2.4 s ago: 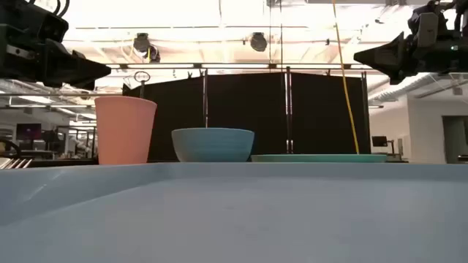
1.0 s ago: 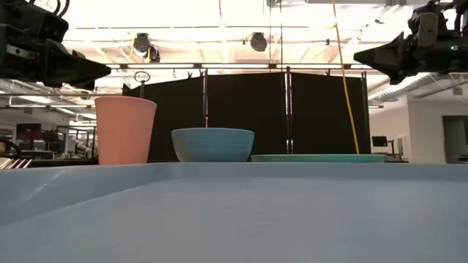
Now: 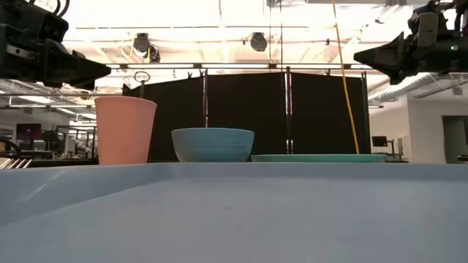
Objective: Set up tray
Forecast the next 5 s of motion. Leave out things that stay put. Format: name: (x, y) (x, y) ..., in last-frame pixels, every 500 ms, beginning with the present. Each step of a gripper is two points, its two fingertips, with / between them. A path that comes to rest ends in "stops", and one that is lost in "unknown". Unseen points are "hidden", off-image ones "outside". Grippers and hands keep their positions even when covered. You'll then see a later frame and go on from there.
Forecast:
robot's right gripper: (362, 52)/(362, 52) (362, 52)/(362, 52) (362, 52)/(362, 52) (362, 52)/(362, 52) (362, 52)/(362, 52) (362, 52)/(362, 52) (362, 52)/(362, 52) (362, 51)/(362, 51) (363, 49)/(363, 49) (357, 44)/(357, 44) (323, 46)/(320, 56)

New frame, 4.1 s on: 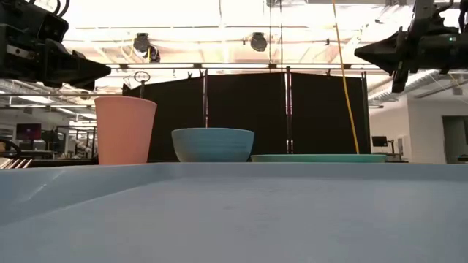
green plate: (319, 160) (319, 160) (319, 160) (319, 160) (319, 160) (319, 160) (319, 160) (319, 160) (314, 160) (315, 160) (339, 160)
robot's right gripper: (362, 49)/(362, 49) (350, 57)/(350, 57) (315, 43)/(311, 55) (316, 95)/(313, 99) (365, 133)/(355, 131) (392, 154)/(378, 148) (381, 154)/(368, 147) (383, 168)/(369, 160) (370, 167)/(359, 159) (361, 163)/(358, 160) (353, 159)/(353, 159)

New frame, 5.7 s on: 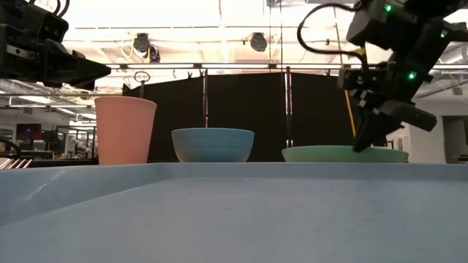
green plate: (345, 156) (325, 136) (332, 127) (338, 116) (350, 119) (374, 127) (393, 119) (404, 128) (406, 162) (406, 170) (406, 170)
robot's right gripper: (350, 149)/(350, 149) (339, 108)/(339, 108) (352, 92)/(352, 92) (360, 60)/(360, 60) (407, 72)/(407, 72) outside outside outside outside outside outside

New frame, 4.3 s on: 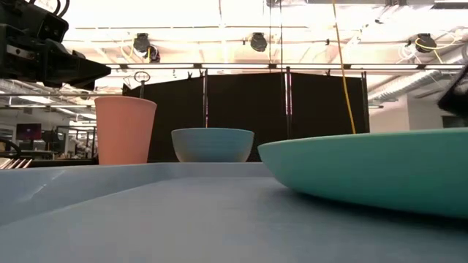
blue bowl: (213, 147) (213, 147) (213, 147) (213, 147) (213, 147) (213, 147) (214, 147) (215, 146) (216, 146) (230, 143) (231, 129)
robot's right gripper: outside outside outside (273, 22)/(272, 25) (243, 79)/(245, 87) (231, 82)/(233, 88) (217, 121)/(219, 122) (223, 132)/(225, 132) (227, 135)/(228, 136) (227, 134)/(228, 134) (228, 111)/(228, 111)

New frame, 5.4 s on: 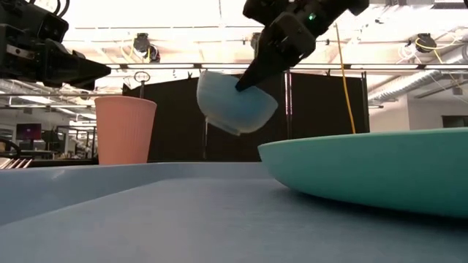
blue bowl: (235, 103) (243, 88) (268, 91) (320, 92) (372, 93) (424, 94) (429, 95) (434, 97) (436, 94) (437, 90) (439, 104)
robot's right gripper: (234, 80)/(234, 80) (248, 62)/(248, 62) (279, 57)/(279, 57) (333, 44)/(333, 44) (415, 28)/(415, 28) outside outside outside outside outside outside

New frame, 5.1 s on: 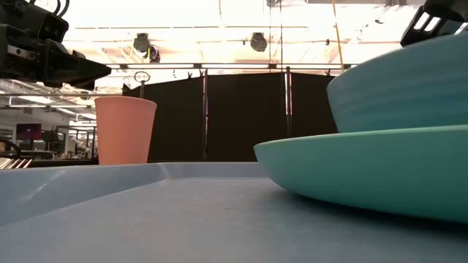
robot's right gripper: outside outside outside outside (235, 7)/(231, 20) (209, 15)/(206, 23) (159, 38)/(159, 43) (160, 58)/(159, 62) (158, 67)/(156, 71) (152, 65)/(149, 68) (138, 87)/(136, 87)

